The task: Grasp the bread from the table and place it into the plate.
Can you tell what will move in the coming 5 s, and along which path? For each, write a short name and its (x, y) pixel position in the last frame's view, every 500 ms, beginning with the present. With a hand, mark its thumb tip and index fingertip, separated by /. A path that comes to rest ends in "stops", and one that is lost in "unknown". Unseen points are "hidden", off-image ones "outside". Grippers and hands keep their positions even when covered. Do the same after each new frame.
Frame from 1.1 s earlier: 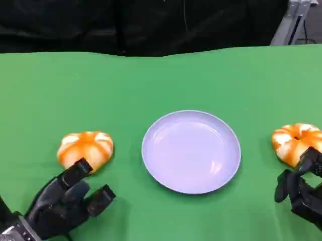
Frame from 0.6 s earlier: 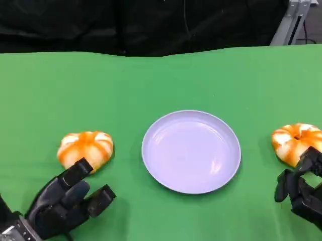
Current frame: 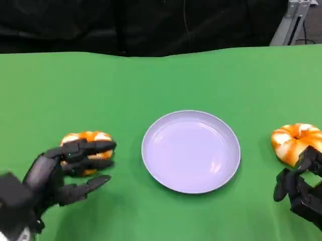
round orange-striped bread: (86, 153) (86, 153) (86, 153) (86, 153) (86, 153) (86, 153) (86, 152) (86, 152) (86, 152) (96, 144) (107, 134)
left robot hand: (110, 177)/(116, 145) (105, 176)/(111, 137) (101, 175)/(107, 130) (97, 173)/(103, 123) (91, 181)/(96, 135) (89, 181)/(94, 137) (89, 179)/(94, 137) (91, 176)/(95, 137) (92, 176)/(95, 137) (101, 167)/(103, 131) (112, 157)/(114, 123)

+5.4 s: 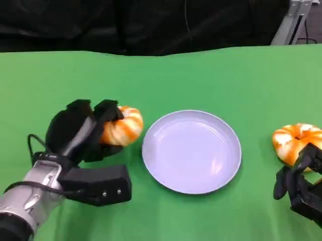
round orange-striped bread: (117, 126) (153, 123) (179, 131) (190, 142) (195, 152) (200, 162) stops
left robot hand: (121, 149)/(122, 116) (155, 146)/(160, 114) (178, 154)/(187, 121) (184, 159)/(195, 121) (185, 159)/(195, 112) (185, 159)/(195, 102) (163, 157)/(168, 109) (128, 179)/(121, 148) (105, 205)/(88, 176) (103, 196)/(82, 169) (102, 191)/(78, 165)

